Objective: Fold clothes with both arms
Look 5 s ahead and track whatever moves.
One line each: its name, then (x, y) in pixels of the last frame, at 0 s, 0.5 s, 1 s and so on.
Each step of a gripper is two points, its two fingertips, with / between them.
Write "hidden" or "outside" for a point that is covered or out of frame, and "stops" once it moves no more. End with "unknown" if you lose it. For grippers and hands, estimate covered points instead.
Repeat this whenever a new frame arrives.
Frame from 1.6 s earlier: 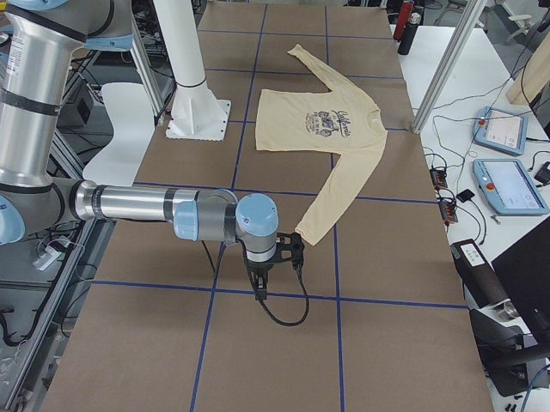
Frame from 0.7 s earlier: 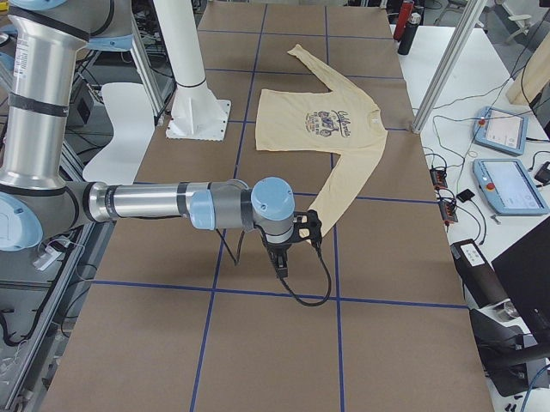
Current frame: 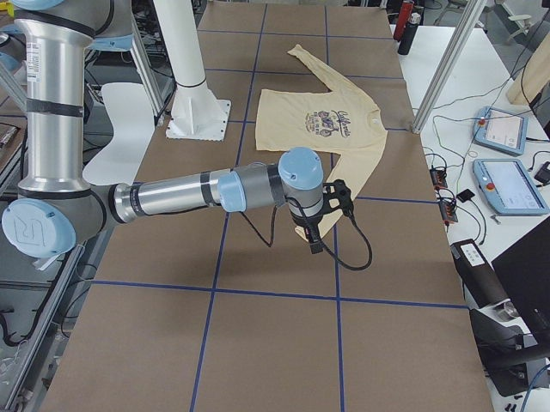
robot's right gripper: (306, 218)/(315, 247) (319, 208)/(327, 235) (324, 214)/(330, 238) (325, 225)/(330, 246) (321, 228)/(325, 246) (316, 232)/(320, 247) (313, 237)/(316, 249) (314, 239)/(315, 247) (315, 238)/(316, 245) (315, 238)/(315, 238) (329, 201)/(329, 201)

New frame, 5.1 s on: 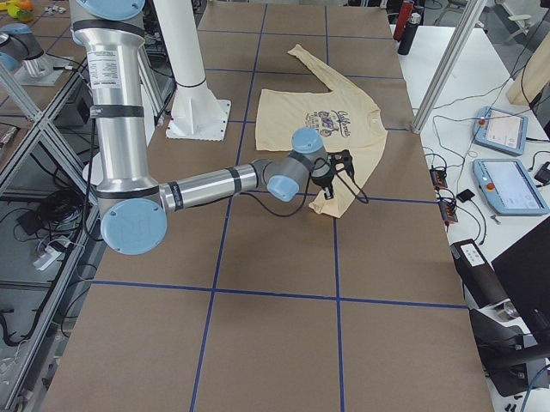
cream long-sleeve printed shirt: (331, 130) (330, 127) (329, 124) (328, 120) stops
robot's left gripper: outside outside outside outside outside outside outside outside outside/(316, 3) (314, 7)/(307, 15) (309, 18)/(303, 26)
robot's right gripper: (332, 194)/(332, 194) (348, 141)/(348, 141) (356, 108)/(356, 108) (348, 87)/(348, 87) (340, 73)/(340, 73) (344, 71)/(344, 72) (347, 65)/(346, 70) (349, 56)/(346, 69) (345, 75)/(344, 88) (332, 109)/(335, 124) (320, 135)/(326, 151)

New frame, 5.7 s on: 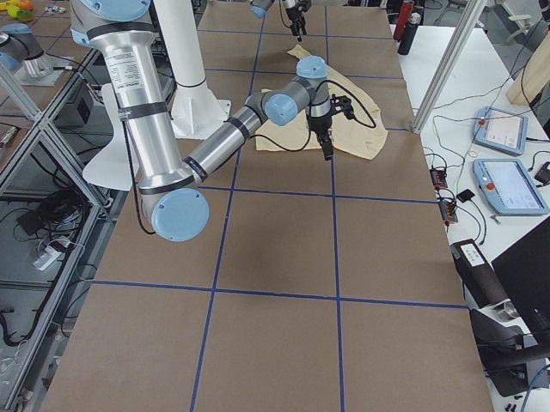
robot's left gripper: (306, 36)/(301, 43) (303, 43)/(299, 48) (301, 45)/(299, 49) (301, 47)/(299, 49) (299, 47)/(299, 47) (309, 44)/(309, 44) (332, 46)/(332, 46) (349, 50)/(349, 50) (357, 81)/(357, 81) (357, 113)/(357, 113) (359, 118)/(362, 123)

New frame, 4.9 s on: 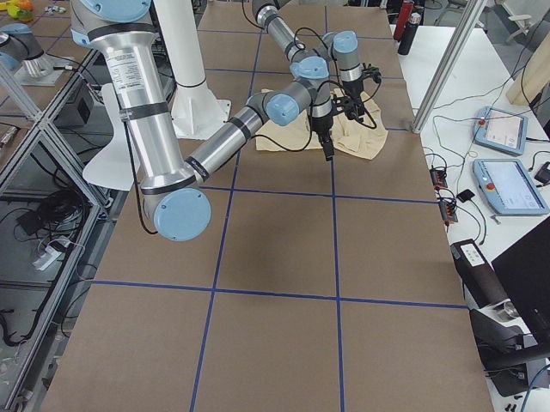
robot's left gripper: (359, 119)/(361, 122) (355, 111)/(360, 120) (332, 87)/(331, 95) (306, 70)/(302, 76) (282, 82)/(280, 90) (271, 88)/(269, 96) (269, 89)/(267, 97) stops
robot's right gripper: (322, 142)/(329, 159) (321, 140)/(328, 157) (312, 131)/(316, 149) (290, 118)/(290, 135) (277, 127)/(277, 142) stops

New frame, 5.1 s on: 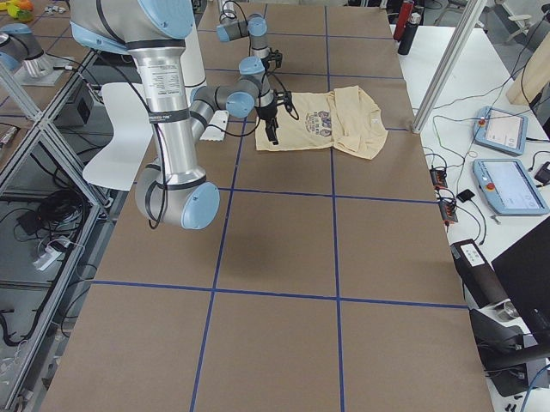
robot's right gripper: (276, 129)/(276, 144) (276, 129)/(276, 144) (273, 131)/(272, 146) (262, 135)/(261, 149) (258, 142)/(258, 152) (258, 145)/(258, 152) stops

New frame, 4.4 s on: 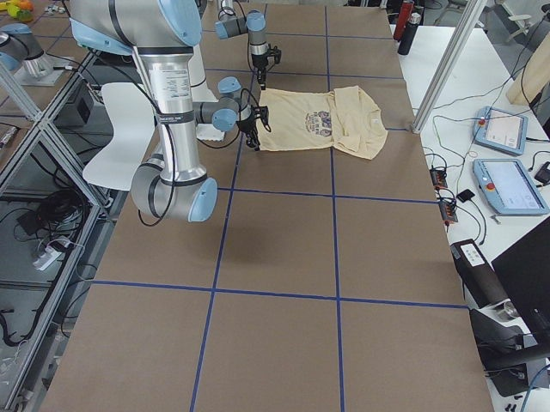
cream long-sleeve printed shirt: (327, 121) (327, 121) (325, 120) (302, 117) (284, 114) (286, 116) (288, 118) (290, 119) (293, 119) (296, 121) (297, 122)
robot's left gripper: (265, 91)/(265, 91) (265, 91)/(265, 91) (264, 89)/(264, 90) (256, 77)/(256, 77) (228, 54)/(228, 54) (230, 60)/(230, 60) (254, 69)/(254, 69) (276, 69)/(276, 69) (294, 74)/(294, 74) (307, 79)/(307, 80) (315, 81)/(315, 81)
robot's right gripper: (258, 146)/(258, 150) (258, 148)/(258, 150) (262, 140)/(262, 141) (249, 122)/(249, 122) (221, 110)/(221, 111) (233, 113)/(233, 113) (258, 114)/(258, 114) (276, 113)/(276, 113) (293, 118)/(293, 118) (310, 125)/(310, 125) (320, 134)/(320, 134)

